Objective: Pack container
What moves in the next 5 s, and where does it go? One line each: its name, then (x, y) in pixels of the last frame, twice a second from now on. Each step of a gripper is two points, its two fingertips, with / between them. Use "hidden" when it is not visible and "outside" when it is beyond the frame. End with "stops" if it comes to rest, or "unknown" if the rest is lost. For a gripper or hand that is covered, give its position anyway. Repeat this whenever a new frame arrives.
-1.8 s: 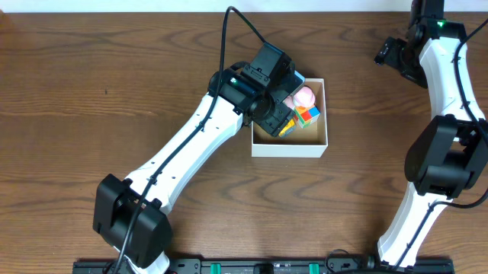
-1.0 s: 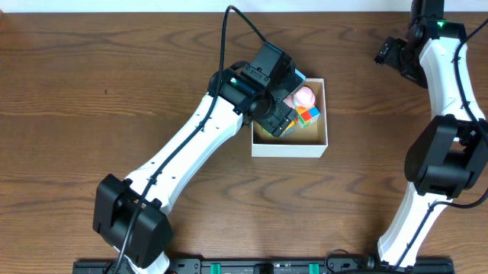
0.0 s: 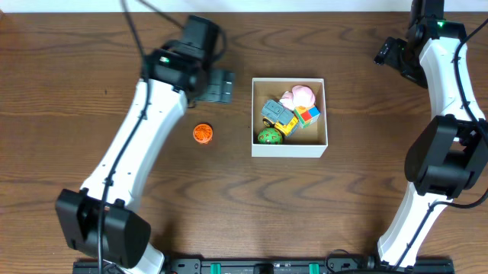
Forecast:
robot's left gripper: (180, 83)/(219, 88) (158, 106)/(196, 104) (167, 120)/(204, 117) (174, 130)/(208, 128) (181, 133)/(215, 132) (188, 134)/(221, 133) (183, 132)/(216, 130) (182, 135)/(215, 133) (183, 135)/(214, 134) (188, 135)/(209, 134) (190, 135)/(207, 134)

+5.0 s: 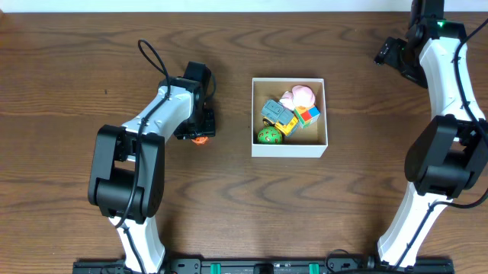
small round orange toy: (200, 135) (200, 126) hidden hidden hidden hidden hidden (299, 142) stops
robot's left gripper: (190, 135)/(207, 134) (191, 128)/(207, 128) (189, 103)/(207, 103) (231, 99)/(249, 102) (253, 108)/(271, 114) (264, 114)/(282, 121) (259, 110)/(289, 122) (213, 87)/(252, 96) (135, 91)/(177, 87) (124, 104)/(165, 95) (146, 104)/(184, 97)

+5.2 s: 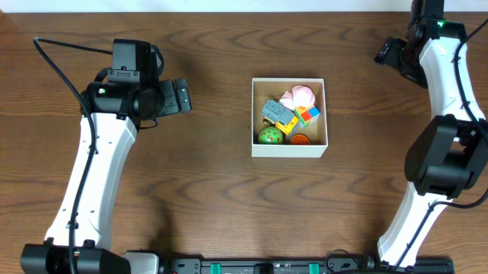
robot's left gripper: (146, 104)/(184, 97) (146, 102)/(184, 95) (155, 91)/(192, 94) (141, 135)/(181, 140) (130, 144)/(171, 146) (131, 154)/(171, 156) (125, 154)/(167, 155) stops

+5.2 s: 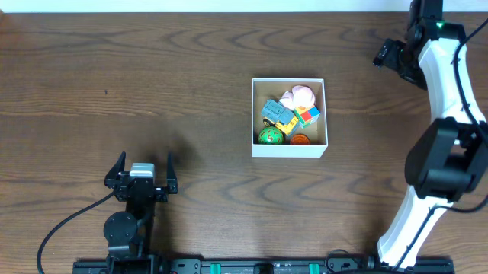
robot's right gripper: (383, 62)/(416, 79) (387, 67)/(425, 85) (380, 120)/(416, 134) (361, 139)/(398, 146) (356, 151)/(394, 156) (354, 154)/(396, 154) (358, 152)/(402, 151) stops

